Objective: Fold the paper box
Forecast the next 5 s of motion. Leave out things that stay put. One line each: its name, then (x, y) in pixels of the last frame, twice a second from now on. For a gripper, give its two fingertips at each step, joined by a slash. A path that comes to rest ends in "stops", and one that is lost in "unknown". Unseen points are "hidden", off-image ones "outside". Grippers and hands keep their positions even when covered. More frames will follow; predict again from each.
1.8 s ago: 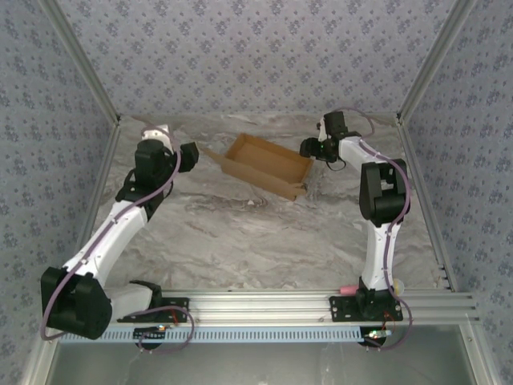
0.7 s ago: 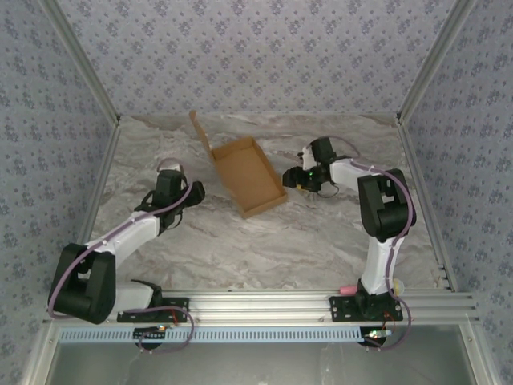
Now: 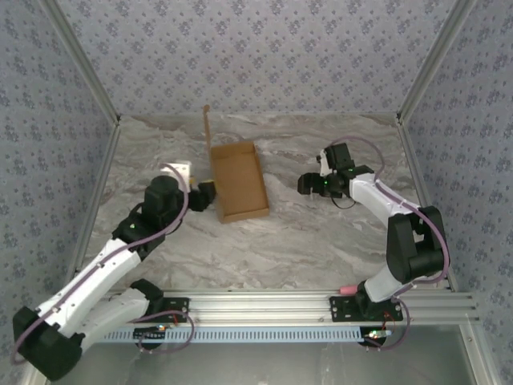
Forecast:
pink toy microphone: (374, 289) (374, 289) (374, 289) (374, 289) (374, 289) (374, 289) (373, 288) (367, 276) (353, 257) (340, 246) (333, 238)
robot's left gripper: (193, 180)/(211, 182) (264, 202)/(277, 216) (310, 242)/(314, 259) (345, 269)/(346, 285) (347, 278)/(347, 292) (348, 279)/(347, 293) (348, 278)/(347, 291) (338, 268)/(339, 277) (340, 259)/(343, 277) (336, 246)/(342, 265) (320, 237)/(327, 254)
robot's right gripper: (302, 187)/(322, 190) (313, 184)/(333, 188) (322, 175)/(341, 181) (330, 172)/(349, 179) (331, 173)/(350, 179) (331, 173)/(350, 179) (331, 173)/(350, 179) (330, 173)/(349, 180) (327, 175)/(346, 181) stops

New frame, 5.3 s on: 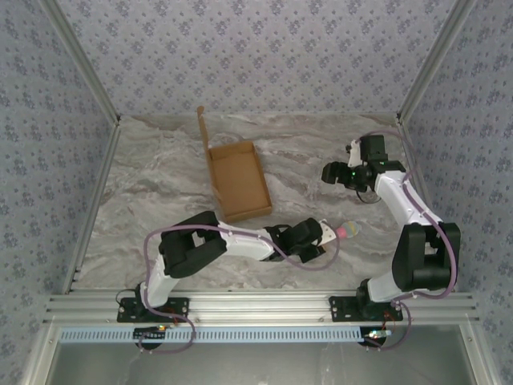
pink toy microphone: (331, 237) (320, 210) (308, 179) (298, 155) (297, 156) (297, 156) (304, 157) (282, 161) (247, 172) (240, 181) (231, 189)
robot's left gripper: (316, 236)/(321, 247) (298, 224)/(301, 228) (289, 184)/(294, 185) (291, 177)/(296, 177) (291, 177)/(296, 177) (291, 178)/(295, 178) (287, 180)/(299, 180) (268, 144)/(283, 148) (182, 132)/(199, 129) (169, 152)/(185, 147) (166, 155)/(184, 149)
robot's right gripper: (325, 176)/(345, 182) (329, 170)/(349, 176) (310, 164)/(328, 169) (297, 157)/(307, 163) (293, 156)/(302, 161) (293, 158)/(299, 161) (299, 158)/(305, 161) (285, 160)/(290, 162) (242, 174)/(248, 174) (239, 182)/(247, 181) (248, 175)/(261, 175)

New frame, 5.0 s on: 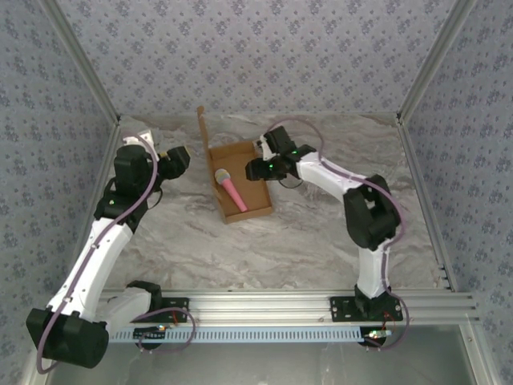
brown cardboard box: (237, 176) (237, 176) (225, 174) (209, 172) (210, 172) (210, 172) (210, 172) (218, 171) (230, 170) (242, 168) (244, 168)
pink toy microphone: (230, 189) (229, 189) (223, 190) (214, 191) (211, 191) (211, 191) (211, 191) (219, 190) (230, 188) (242, 186) (251, 193)
robot's left gripper: (166, 155)/(183, 150) (162, 176)/(176, 167) (159, 181)/(172, 169) (146, 196)/(157, 183) (148, 206)/(160, 193) (152, 211)/(164, 198) (154, 211)/(167, 199) (154, 211)/(167, 199) (154, 211)/(168, 199) (161, 210)/(175, 199) (167, 212)/(181, 202)
robot's right gripper: (249, 174)/(264, 174) (259, 187)/(273, 188) (248, 203)/(262, 205) (234, 209)/(248, 207) (246, 160)/(262, 156) (243, 160)/(257, 153) (239, 157)/(252, 149) (245, 158)/(254, 152) (261, 161)/(269, 157) (285, 172)/(295, 170) (284, 176)/(301, 174)

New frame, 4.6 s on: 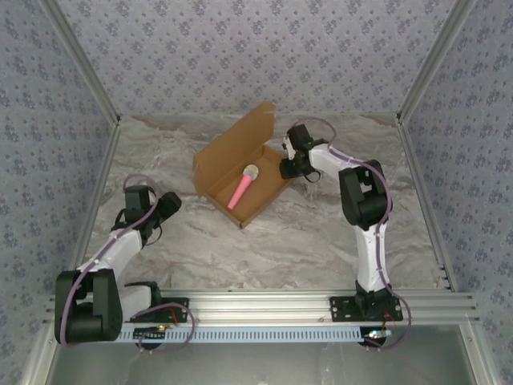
pink toy microphone: (243, 186) (253, 194) (256, 201) (243, 203) (239, 198) (237, 196) (236, 195) (235, 193) (231, 189) stops
robot's left gripper: (162, 210)/(176, 199) (167, 213)/(181, 203) (168, 219)/(182, 209) (163, 206)/(178, 197) (163, 187)/(183, 186) (175, 176)/(191, 177) (184, 171)/(190, 172) (177, 170)/(187, 171) (179, 172)/(182, 172) (189, 166)/(190, 166) (195, 164)/(195, 164)
robot's right gripper: (285, 173)/(296, 171) (284, 175)/(301, 174) (279, 171)/(291, 170) (279, 176)/(294, 172) (281, 149)/(295, 139) (275, 142)/(285, 132) (275, 139)/(278, 136) (273, 140)/(275, 139) (275, 140)/(276, 140) (276, 145)/(276, 145) (281, 152)/(281, 152)

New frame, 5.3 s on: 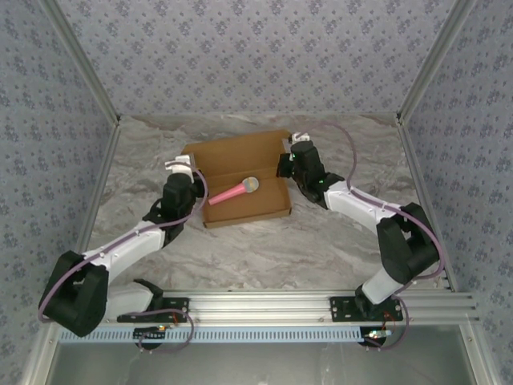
brown cardboard box: (240, 178) (237, 187) (236, 194) (235, 200) (235, 205) stops
pink toy microphone: (235, 190) (230, 195) (228, 196) (227, 196) (225, 196) (226, 196) (226, 196) (225, 198) (225, 198) hidden hidden
robot's left gripper: (197, 170)/(197, 170) (194, 179)/(194, 179) (189, 188)/(189, 188) (188, 194)/(188, 194) (189, 201)/(189, 201) (189, 202)/(189, 202) (189, 204)/(189, 204) (189, 205)/(189, 205) (188, 206)/(188, 206) (183, 213)/(192, 212) (185, 225)/(200, 224)
robot's right gripper: (283, 157)/(283, 157) (281, 166)/(281, 166) (278, 174)/(278, 174) (277, 183)/(278, 183) (278, 190)/(279, 190) (278, 193)/(283, 193) (274, 200)/(288, 198) (279, 193)/(295, 188) (269, 183)/(284, 180) (270, 190)/(284, 186) (270, 192)/(284, 188)

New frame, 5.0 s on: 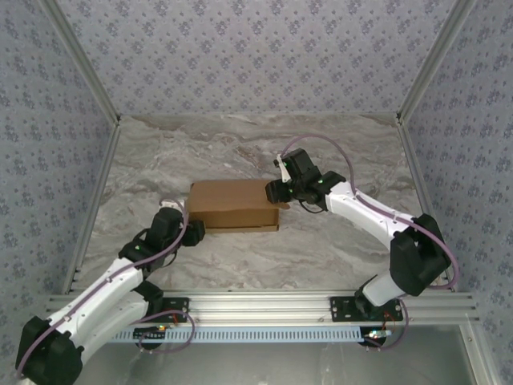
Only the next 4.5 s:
brown cardboard box: (234, 205) (234, 205) (234, 206) (234, 206) (234, 209) (249, 206) (261, 202) stops
robot's left gripper: (185, 226)/(200, 225) (186, 228)/(202, 227) (175, 204)/(194, 202) (173, 201)/(192, 197) (178, 217)/(196, 213) (194, 214)/(209, 209) (204, 205)/(220, 202) (215, 177)/(232, 177) (237, 170)/(251, 172) (234, 181)/(246, 181)
robot's right gripper: (270, 192)/(284, 188) (270, 192)/(284, 189) (270, 193)/(283, 190) (271, 197)/(284, 193) (272, 207)/(285, 203) (278, 199)/(290, 198) (294, 190)/(308, 189) (278, 213)/(292, 207) (262, 251)/(273, 244) (269, 237)/(280, 232)

